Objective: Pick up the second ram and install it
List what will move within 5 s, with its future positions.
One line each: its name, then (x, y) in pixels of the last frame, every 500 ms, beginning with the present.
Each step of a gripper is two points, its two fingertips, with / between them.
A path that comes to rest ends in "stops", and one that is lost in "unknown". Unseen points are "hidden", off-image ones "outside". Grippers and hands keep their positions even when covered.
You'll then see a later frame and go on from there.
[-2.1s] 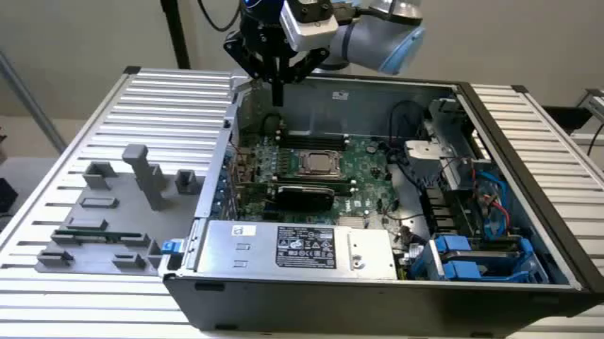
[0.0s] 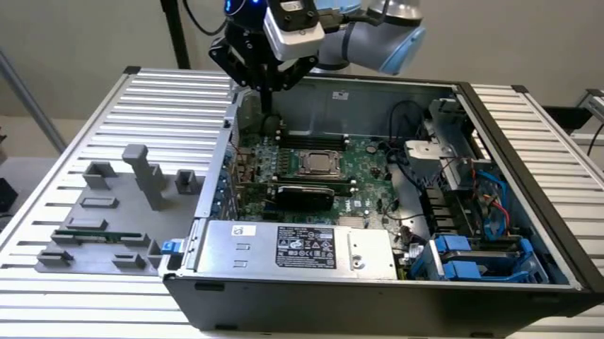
gripper: (270, 110)/(269, 110) (253, 115)/(253, 115) (236, 119)/(235, 119) (218, 122)/(217, 122) (199, 126)/(199, 126) (182, 130)/(181, 130) (164, 135)/(164, 135) (147, 139)/(147, 139) (130, 144)/(130, 144) (113, 149)/(113, 149) (97, 153)/(96, 153)

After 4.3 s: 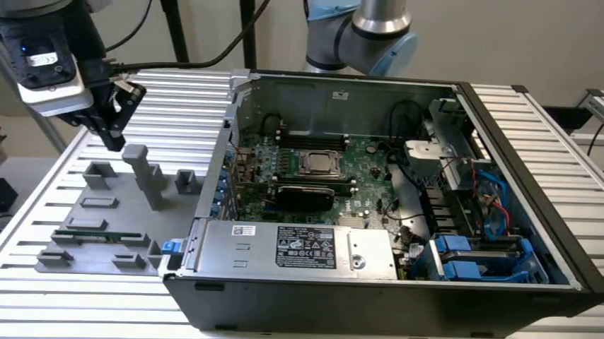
gripper: (120, 147)/(119, 147) (103, 152)/(103, 151) (87, 156)/(86, 156) (71, 161)/(71, 161) (68, 162)/(68, 162) stops

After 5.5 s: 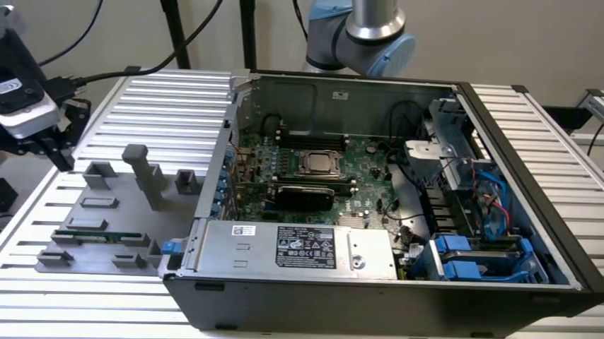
gripper: (69, 166)/(69, 167) (70, 168)/(69, 168) (70, 169)/(69, 169) (70, 170)/(69, 170) (70, 171)/(70, 171) (70, 173)/(70, 173) (70, 174)/(70, 174) (71, 175)/(70, 176) stops

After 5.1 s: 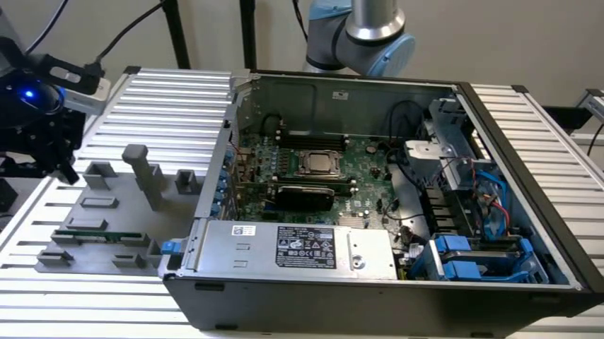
gripper: (71, 180)/(71, 180) (72, 182)/(71, 182) (72, 183)/(72, 184) (74, 185)/(73, 185) (75, 187)/(75, 187) (79, 186)/(74, 196) (84, 187)/(73, 205) (86, 192)/(75, 211) (89, 197)/(78, 215) (93, 200)/(82, 219) (98, 203)/(88, 222)

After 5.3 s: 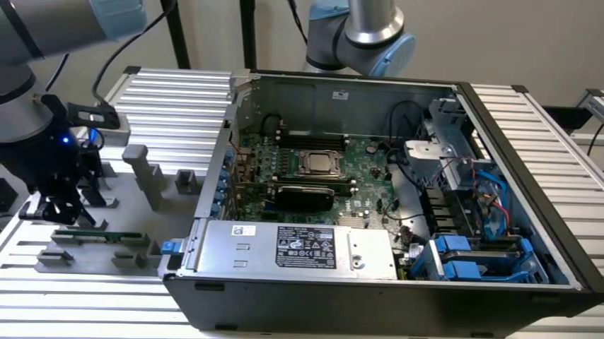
gripper: (100, 206)/(90, 224) (101, 211)/(91, 230) (102, 217)/(93, 235) (105, 220)/(95, 239) (107, 223)/(98, 242) (109, 226)/(100, 245) (110, 227)/(102, 246) (110, 228)/(101, 246) (109, 231)/(102, 246) (107, 235)/(103, 243) (106, 237)/(104, 242)

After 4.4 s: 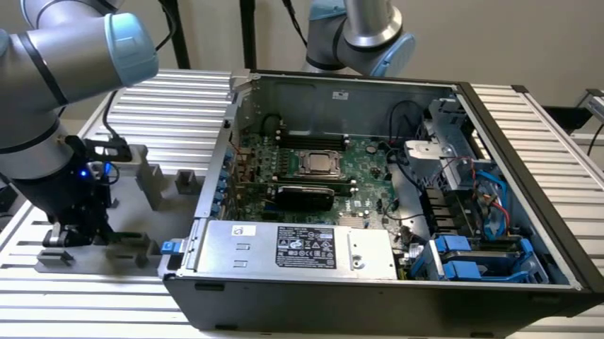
green RAM stick: (97, 236) (97, 236) (97, 237) (97, 237) (95, 234) (94, 232) (90, 226) (85, 218) (79, 209) (73, 201) (67, 193)
gripper: (108, 234)/(103, 244) (106, 237)/(104, 242) (106, 238)/(104, 241) (106, 238)/(105, 240) (105, 238)/(104, 240) (102, 234)/(101, 236) (97, 227)/(96, 229) (90, 219)/(89, 221) (84, 210)/(82, 212) (77, 202)/(76, 204) (71, 193)/(70, 195)

